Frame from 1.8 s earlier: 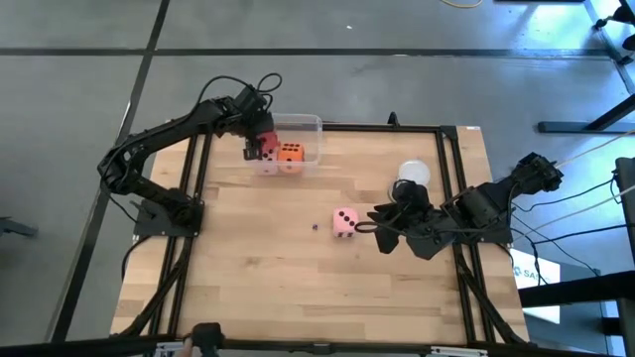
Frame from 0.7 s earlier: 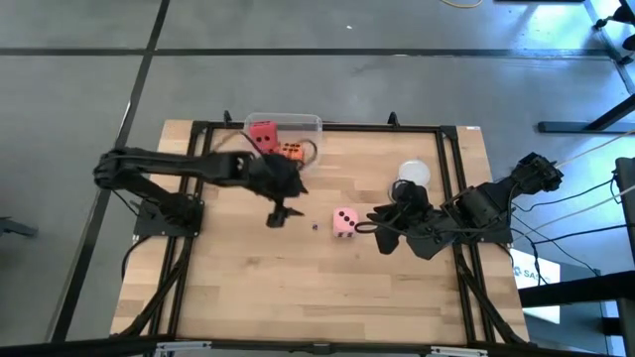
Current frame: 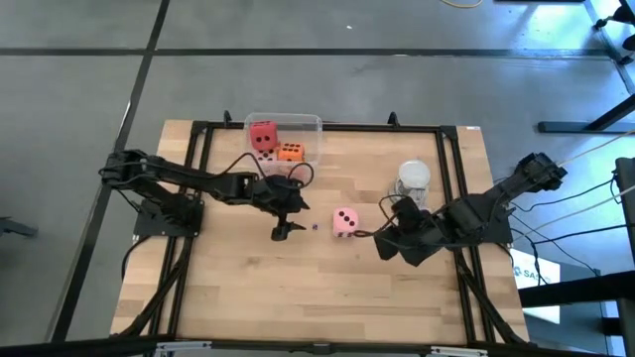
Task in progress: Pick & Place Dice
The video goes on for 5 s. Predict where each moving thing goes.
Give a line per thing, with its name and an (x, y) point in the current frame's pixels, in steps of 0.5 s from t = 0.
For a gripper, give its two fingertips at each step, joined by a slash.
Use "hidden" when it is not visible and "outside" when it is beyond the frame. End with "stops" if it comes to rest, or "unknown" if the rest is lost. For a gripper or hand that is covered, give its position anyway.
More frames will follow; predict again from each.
small dark blue die: (315, 227) (315, 227) (315, 227) (315, 227) (315, 228) (316, 228) (312, 230) (307, 226) (297, 160) hidden hidden
robot's left gripper: (309, 210)/(306, 228) (316, 221)/(312, 238) (318, 222)/(315, 238) (317, 223)/(314, 235) (317, 224)/(315, 234) (314, 229)/(312, 234) (312, 237)/(312, 237) (306, 232)/(306, 232) (299, 158)/(299, 159) (286, 137)/(286, 138) (289, 142)/(289, 143)
robot's right gripper: (379, 236)/(385, 233) (377, 237)/(381, 234) (377, 237)/(381, 234) (376, 237)/(380, 234) (375, 236)/(379, 233) (374, 237)/(378, 234) (374, 236)/(378, 233) (373, 234)/(378, 231) (373, 223)/(378, 220) stops

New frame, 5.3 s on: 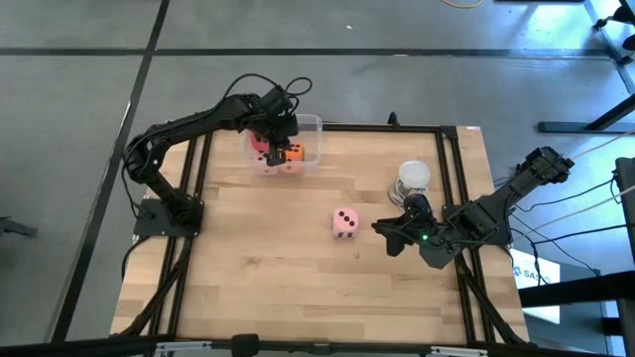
robot's left gripper: (288, 143)/(288, 144) (288, 142)/(288, 143) (288, 138)/(289, 150) (287, 129)/(291, 143) (275, 155)/(277, 167) (275, 164)/(275, 176) (266, 166)/(267, 177) stops
robot's right gripper: (373, 225)/(377, 222) (373, 225)/(377, 222) (373, 225)/(377, 222) (373, 226)/(377, 222) (366, 228)/(369, 221) (358, 230)/(361, 209) (355, 237)/(352, 216) (347, 242)/(343, 221) (342, 243)/(339, 222) stops

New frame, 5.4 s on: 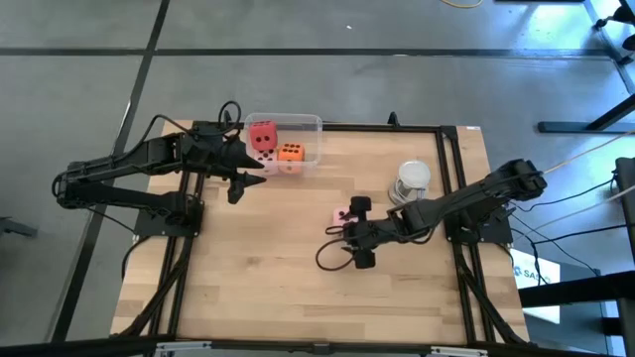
large pink die: (345, 222) (344, 220) (341, 220) (341, 220) (347, 215) (342, 200) (338, 195) (335, 195) (332, 195) (328, 196) (323, 198)
robot's left gripper: (264, 167)/(266, 178) (263, 168)/(265, 179) (262, 169)/(264, 180) (262, 169)/(264, 180) (263, 168)/(264, 180) (274, 163)/(273, 180) (292, 182)/(283, 204) (292, 185)/(280, 207) (292, 189)/(276, 212) (293, 187)/(279, 209) (300, 177)/(296, 197)
robot's right gripper: (341, 247)/(340, 219) (343, 236)/(342, 211) (341, 228)/(341, 211) (339, 230)/(338, 214) (336, 224)/(338, 210) (333, 204)/(340, 190) (331, 196)/(340, 182) (331, 196)/(339, 183) (329, 198)/(337, 186) (323, 199)/(331, 188) (318, 197)/(325, 186)

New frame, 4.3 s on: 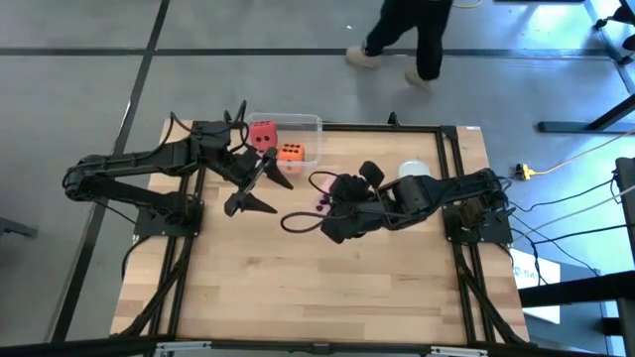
large pink die: (330, 195) (325, 197) (328, 181) (337, 187) (329, 187) (324, 185) (321, 184) (316, 190) (316, 194) stops
robot's left gripper: (292, 189)/(277, 211) (297, 172)/(292, 195) (301, 192)/(290, 215) (307, 167)/(303, 193) (310, 169)/(304, 198) (316, 178)/(310, 208) (320, 167)/(318, 197) (323, 179)/(320, 204) (322, 190)/(320, 204) (323, 195)/(321, 206) (320, 197)/(318, 208)
robot's right gripper: (327, 198)/(335, 187) (319, 199)/(327, 188) (324, 182)/(334, 174) (340, 179)/(349, 174) (330, 179)/(337, 174) (325, 176)/(331, 171) (322, 173)/(328, 168) (313, 183)/(318, 177) (312, 184)/(317, 178) (310, 192)/(325, 177) (311, 192)/(329, 175)

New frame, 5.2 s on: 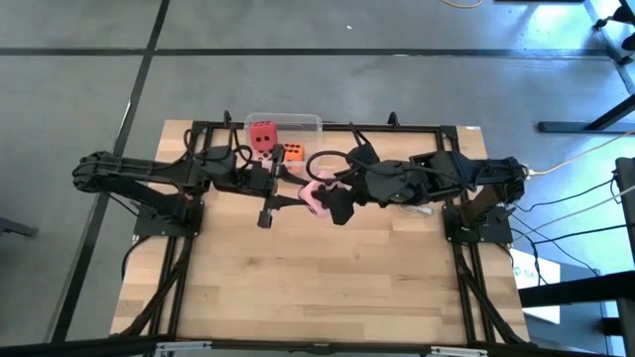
large pink die: (321, 195) (313, 175) (305, 154) (303, 150) (301, 145) (300, 143) (300, 143) (297, 140) (296, 138) (299, 136) (302, 134)
robot's left gripper: (318, 192)/(315, 203) (314, 192)/(312, 201) (297, 149)/(297, 154) (288, 132)/(289, 136) (292, 131)/(293, 135) (293, 138)/(293, 142) (292, 137)/(294, 142) (292, 134)/(295, 143) (288, 125)/(291, 137) (278, 133)/(280, 144) (252, 158)/(254, 167)
robot's right gripper: (312, 191)/(330, 175) (315, 187)/(333, 172) (350, 182)/(371, 168) (367, 205)/(389, 191) (371, 212)/(390, 201) (371, 211)/(388, 201) (369, 212)/(387, 202) (369, 213)/(387, 202) (369, 213)/(387, 202) (374, 207)/(392, 197) (404, 171)/(419, 164)

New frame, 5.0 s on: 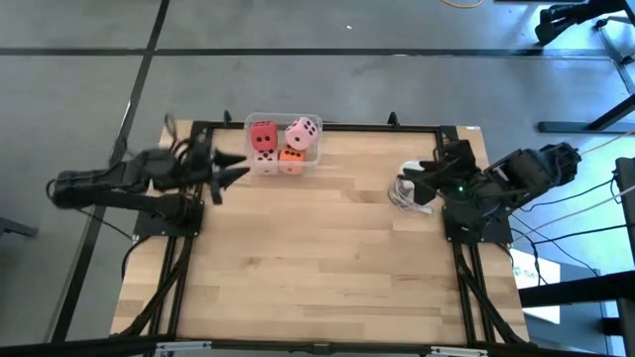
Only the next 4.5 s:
robot's left gripper: (252, 158)/(254, 167) (248, 188)/(249, 196) (239, 177)/(240, 183) (248, 190)/(249, 195) stops
robot's right gripper: (404, 171)/(419, 164) (411, 166)/(424, 162) (410, 166)/(423, 161) (406, 173)/(417, 166) (399, 177)/(408, 164) (422, 158)/(427, 139) (461, 162)/(459, 145) (457, 204)/(448, 186) (432, 224)/(422, 206) (420, 228)/(410, 209)

